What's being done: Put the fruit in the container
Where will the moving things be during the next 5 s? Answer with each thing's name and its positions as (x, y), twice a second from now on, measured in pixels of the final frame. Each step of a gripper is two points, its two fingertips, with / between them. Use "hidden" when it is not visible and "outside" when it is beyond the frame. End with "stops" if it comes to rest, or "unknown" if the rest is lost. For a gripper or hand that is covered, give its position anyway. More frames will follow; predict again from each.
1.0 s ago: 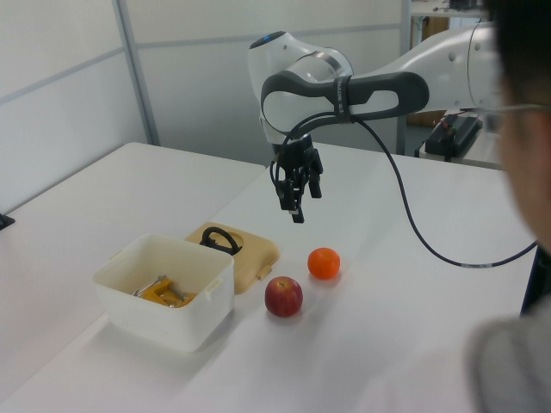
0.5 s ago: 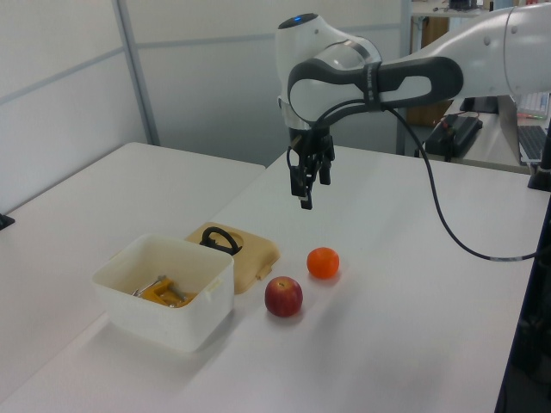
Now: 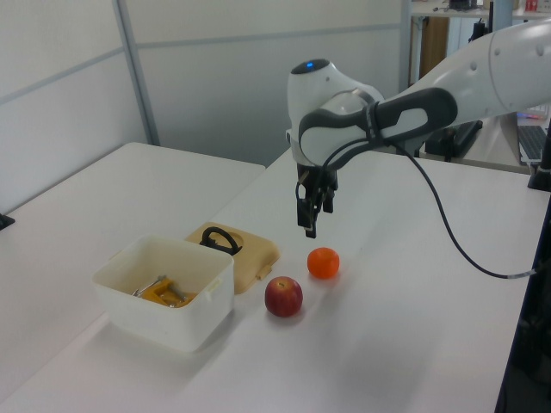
orange: (324, 263) (324, 263) (327, 261) (295, 223) (243, 215) (203, 249) (198, 283) (200, 288) stops
red apple: (283, 297) (283, 297) (283, 297) (283, 297) (283, 297) (283, 297) (283, 297) (283, 297) (283, 297) (279, 297) (273, 288)
gripper: (328, 213)/(312, 236) (326, 239)/(311, 263) (333, 248)/(323, 271) (313, 226)/(300, 245) (252, 203)/(234, 219) (216, 225)/(197, 242) (231, 221)/(207, 241) (288, 250)/(272, 275) (298, 265)/(286, 293) (295, 278)/(285, 303) (283, 280)/(275, 302)

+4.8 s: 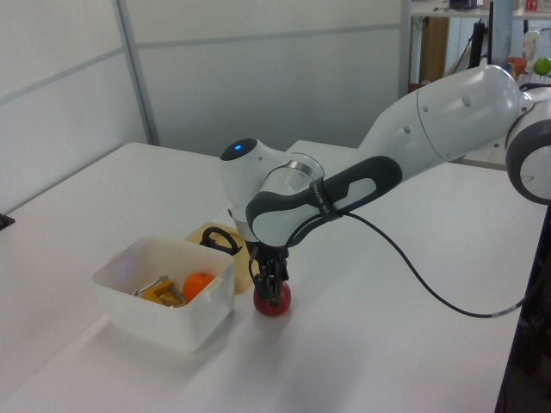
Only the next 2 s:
red apple: (272, 296) (274, 274) (247, 225) (198, 239) (180, 316)
gripper: (284, 280)/(276, 303) (286, 260)/(276, 281) (265, 213)/(251, 231) (218, 221)/(198, 237) (257, 217)/(237, 243)

